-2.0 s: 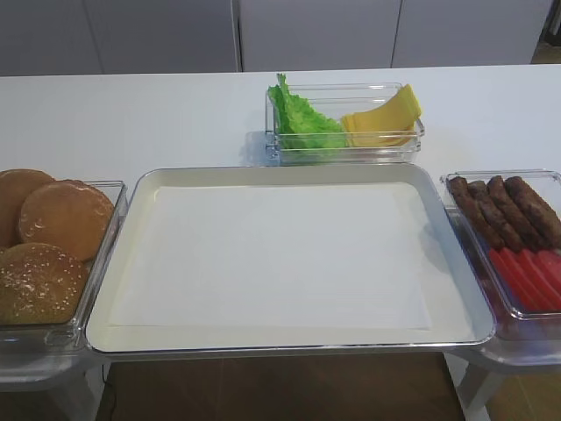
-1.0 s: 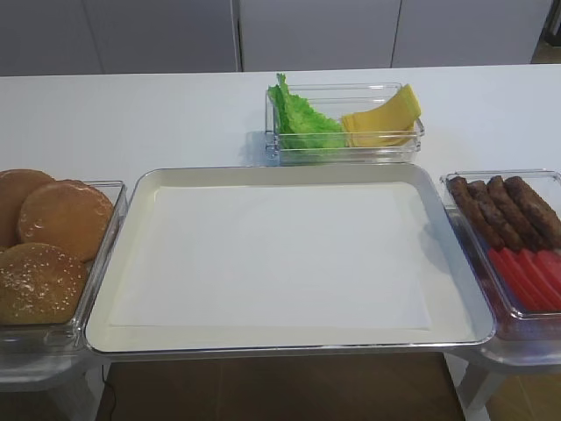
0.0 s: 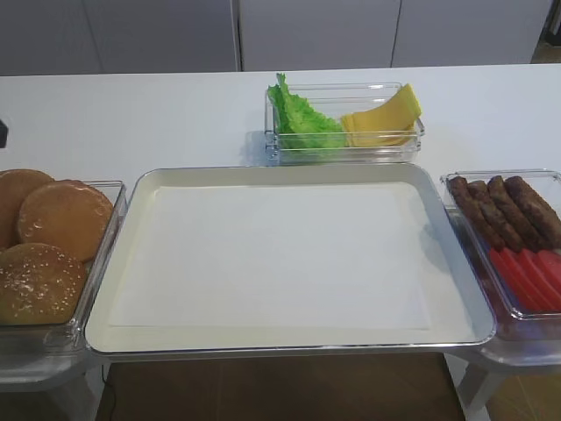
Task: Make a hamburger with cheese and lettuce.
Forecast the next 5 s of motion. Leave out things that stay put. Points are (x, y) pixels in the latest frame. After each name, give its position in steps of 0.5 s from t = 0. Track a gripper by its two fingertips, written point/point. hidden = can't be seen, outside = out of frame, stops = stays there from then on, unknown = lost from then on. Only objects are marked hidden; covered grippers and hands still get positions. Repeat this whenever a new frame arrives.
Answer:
bottom bun half: (17, 212) (17, 212) (17, 212) (17, 212) (17, 212) (17, 212) (16, 200) (14, 174) (4, 135) (46, 133) (132, 150)
sesame top bun: (37, 285) (37, 285) (37, 285) (37, 285) (37, 285) (37, 284) (38, 279) (40, 273) stops
clear plastic bun container: (39, 261) (39, 261) (39, 261) (39, 261) (39, 261) (39, 261) (40, 256) (43, 252) stops
black robot gripper: (0, 145)/(4, 146) (0, 156)/(11, 155) outside (0, 185)/(9, 184) (2, 191)/(15, 192) (0, 192)/(11, 193) (0, 181)/(10, 182) (0, 153)/(3, 153) outside (37, 109)/(50, 112) (119, 127)/(137, 133)

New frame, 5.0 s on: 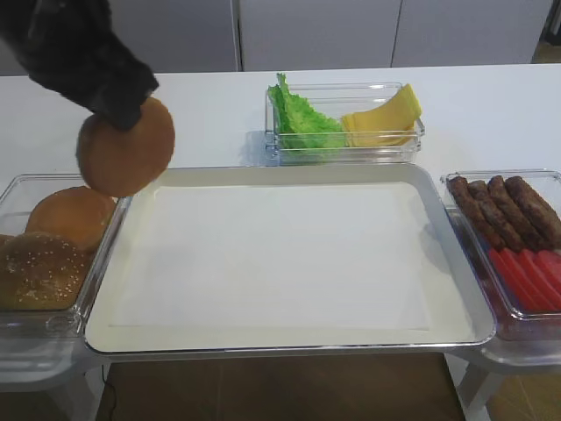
bottom bun half: (125, 146) (205, 186) (219, 189) (237, 198) (244, 203) (250, 213) (251, 216) (260, 221) (264, 224) (269, 228) (276, 235)
black robot gripper: (112, 123)/(126, 128) (195, 177)/(256, 185) (223, 203)/(280, 199) (253, 241)/(307, 224) (262, 256)/(315, 235) (271, 269)/(321, 247) (273, 273)/(323, 251) (280, 276)/(332, 254) (283, 277)/(335, 256) (289, 281)/(342, 259) (301, 290)/(358, 268)

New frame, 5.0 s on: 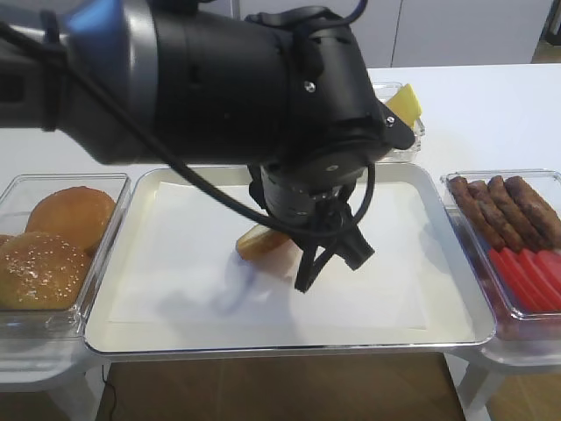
bottom bun half: (276, 235) (279, 242) (281, 247) stops
black robot gripper: (301, 290)/(358, 268) (304, 291)/(361, 268) (272, 232)/(323, 236) (216, 170)/(264, 190) (96, 102)/(152, 112) (15, 78)/(42, 85) outside outside outside outside outside

